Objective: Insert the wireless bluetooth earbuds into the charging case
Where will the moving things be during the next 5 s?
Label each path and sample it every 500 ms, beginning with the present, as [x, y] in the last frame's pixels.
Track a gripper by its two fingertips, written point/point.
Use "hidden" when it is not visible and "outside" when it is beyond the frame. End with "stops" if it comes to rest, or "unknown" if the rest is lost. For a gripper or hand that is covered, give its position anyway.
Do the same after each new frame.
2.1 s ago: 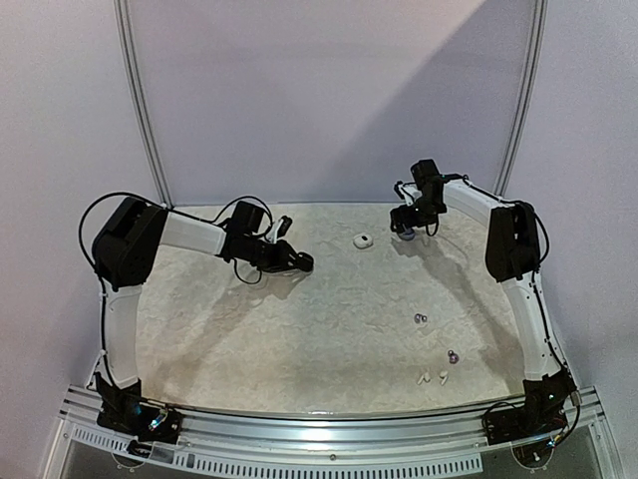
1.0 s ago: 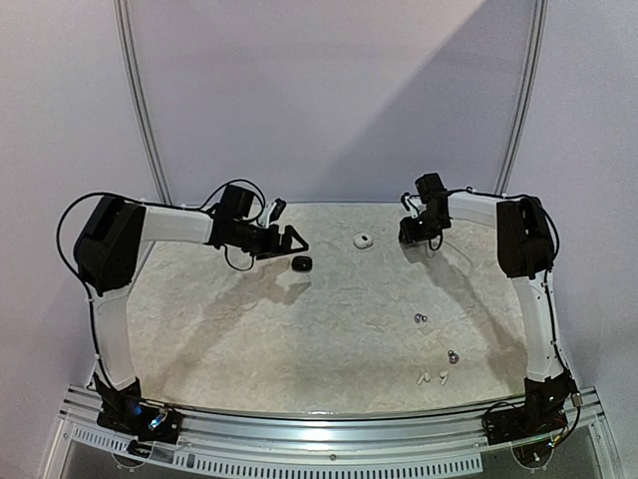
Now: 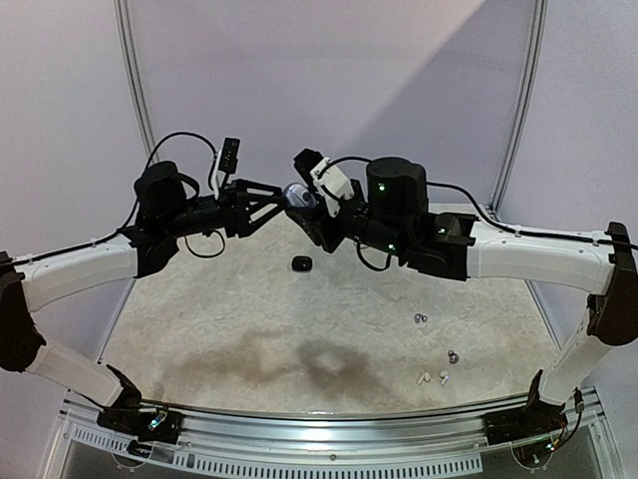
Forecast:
purple charging case: [299, 197] [291, 198] [286, 205] [282, 237] [283, 249] [282, 256] [299, 230] [307, 199] [300, 199] [298, 209] [303, 230]
robot's left gripper: [282, 191]/[287, 200] [281, 193]/[284, 197] [278, 197]/[281, 203] [276, 227]/[276, 239] [276, 245]/[274, 258] [278, 249]/[275, 263] [274, 221]/[275, 265] [287, 200]/[283, 232] [293, 198]/[288, 224] [292, 206]/[291, 214] [297, 231]/[297, 243]
robot's right gripper: [289, 207]/[306, 191] [278, 212]/[295, 194] [269, 228]/[301, 191] [288, 251]/[308, 207] [284, 271]/[289, 241] [281, 271]/[283, 257] [295, 252]/[301, 240] [306, 198]/[310, 183] [294, 209]/[299, 195] [290, 219]/[299, 194] [310, 225]/[323, 191]

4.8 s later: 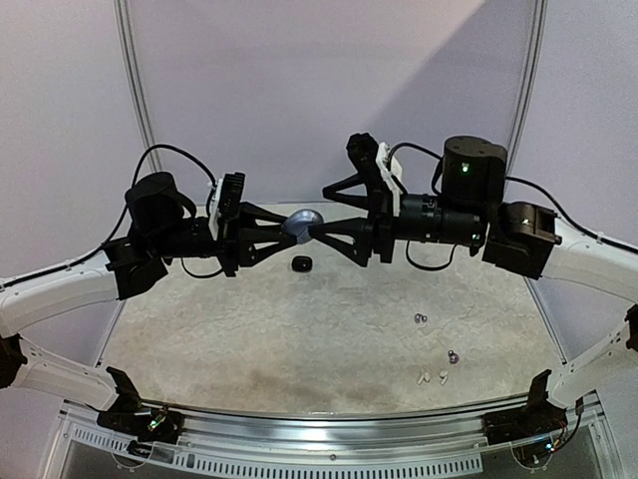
purple charging case: [303, 226] [302, 239] [316, 220] [330, 199] [323, 197] [309, 201] [304, 200] [299, 199] [287, 200] [290, 211] [291, 212]
robot's left gripper: [296, 225]/[296, 236] [296, 238]/[297, 250] [295, 215]/[296, 266] [298, 195]/[295, 225] [304, 197]/[299, 226] [301, 200]/[299, 210] [291, 186]/[294, 193] [288, 199]/[292, 205] [275, 200]/[280, 205] [278, 214]/[282, 218] [285, 212]/[288, 218]
robot's right gripper: [308, 228]/[323, 192] [301, 254]/[306, 237] [307, 250]/[312, 236] [329, 210]/[333, 196] [311, 215]/[315, 201] [305, 215]/[308, 202] [336, 225]/[357, 204] [349, 238]/[371, 223] [344, 233]/[364, 222] [338, 234]/[358, 219] [319, 209]/[333, 177]

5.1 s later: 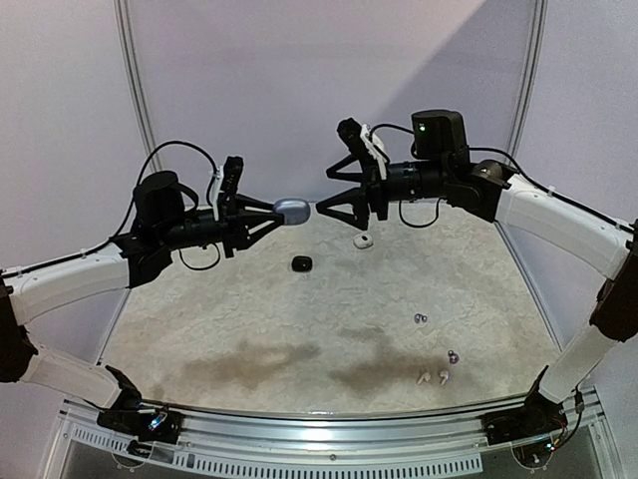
purple charging case: [291, 212] [300, 231] [283, 233] [271, 243] [272, 241] [269, 244] [268, 245] [267, 245] [267, 247] stops
robot's left gripper: [281, 210]/[283, 217] [292, 229]/[294, 236] [271, 231]/[272, 239] [261, 238]/[262, 255] [263, 246]/[263, 265] [266, 251]/[266, 265] stops
robot's right gripper: [316, 207]/[327, 174] [314, 221]/[318, 195] [285, 247]/[287, 225] [276, 252]/[277, 242] [277, 248]/[278, 238] [274, 253]/[275, 242] [273, 253]/[274, 242] [273, 254]/[274, 244] [272, 256]/[273, 244] [269, 260]/[270, 249] [269, 260]/[270, 249]

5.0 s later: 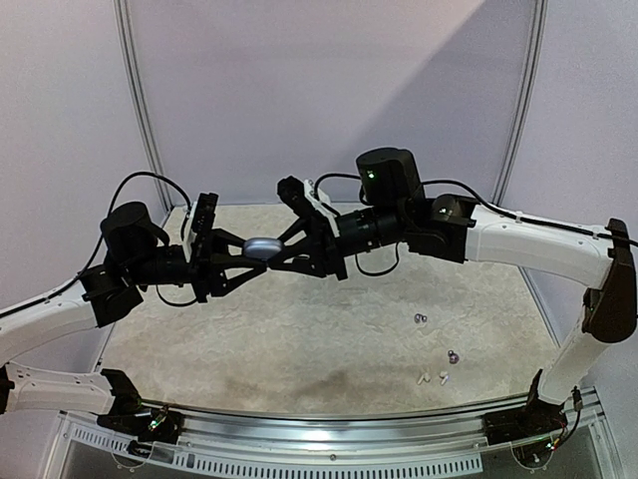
purple charging case: [263, 250] [264, 251] [264, 251] [265, 251] [266, 251] [266, 254] [265, 258] [265, 261] [266, 264] [270, 265] [275, 263]
robot's left gripper: [267, 252]/[266, 266] [267, 254]/[265, 269] [266, 254]/[265, 267] [266, 253]/[264, 269] [265, 254]/[264, 266] [264, 254]/[264, 267] [262, 256]/[263, 271] [262, 262]/[262, 276] [263, 272]/[263, 286] [266, 268]/[266, 280] [273, 268]/[274, 278]
robot's right gripper: [269, 260]/[270, 249] [270, 261]/[270, 250] [270, 261]/[271, 250] [272, 261]/[272, 249] [272, 261]/[273, 249] [272, 263]/[274, 243] [271, 266]/[274, 247] [270, 267]/[274, 246] [268, 257]/[274, 237] [272, 245]/[282, 220] [333, 187]/[352, 183]

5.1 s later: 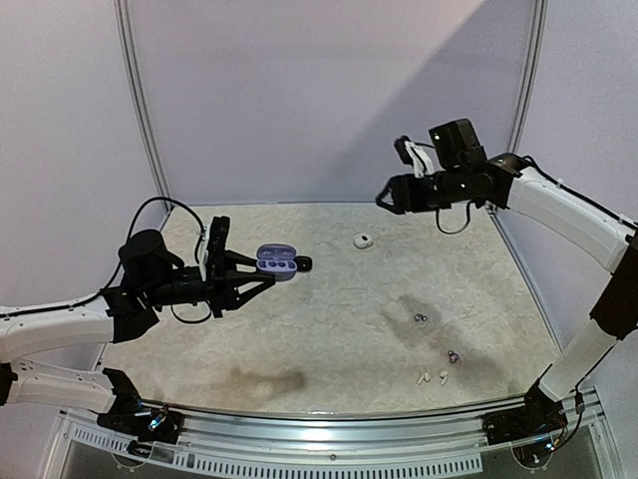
purple charging case: [276, 262] [279, 265] [280, 277] [280, 280] [281, 282] [281, 282] stops
robot's left gripper: [273, 269]/[275, 279] [275, 272]/[277, 281] [277, 286]/[277, 297] [277, 286]/[277, 298] [277, 286]/[277, 298] [277, 288]/[277, 300] stops
robot's right gripper: [377, 204]/[397, 204] [461, 323]/[473, 323] [457, 334]/[469, 334] [458, 342]/[467, 342] [455, 351]/[463, 351] [454, 350]/[460, 350] [457, 348]/[463, 349] [450, 352]/[457, 353] [456, 351]/[466, 352] [455, 356]/[462, 358] [451, 359]/[458, 361]

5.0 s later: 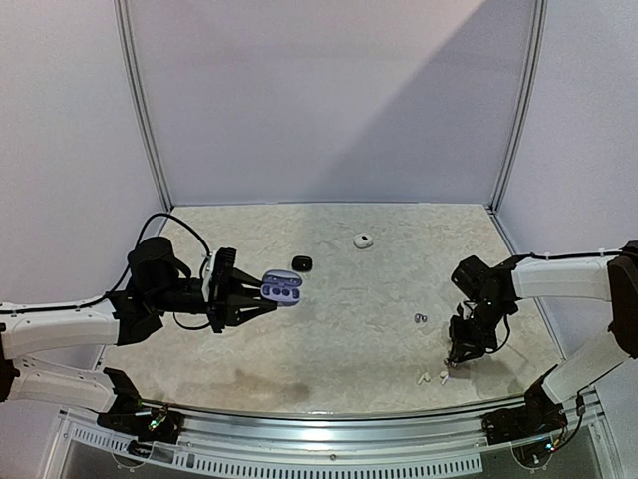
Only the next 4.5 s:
purple earbud: [451, 362] [449, 362] [444, 354] [412, 346] [359, 346] [350, 351] [343, 358] [343, 356] [334, 367] [330, 369]
robot's right gripper: [451, 359]/[458, 361] [451, 360]/[455, 361] [452, 350]/[452, 350] [421, 330]/[421, 330] [362, 342]/[362, 342] [351, 348]/[355, 348] [347, 356]/[348, 356] [348, 355]/[348, 355] [344, 342]/[344, 342] [330, 347]/[342, 342]

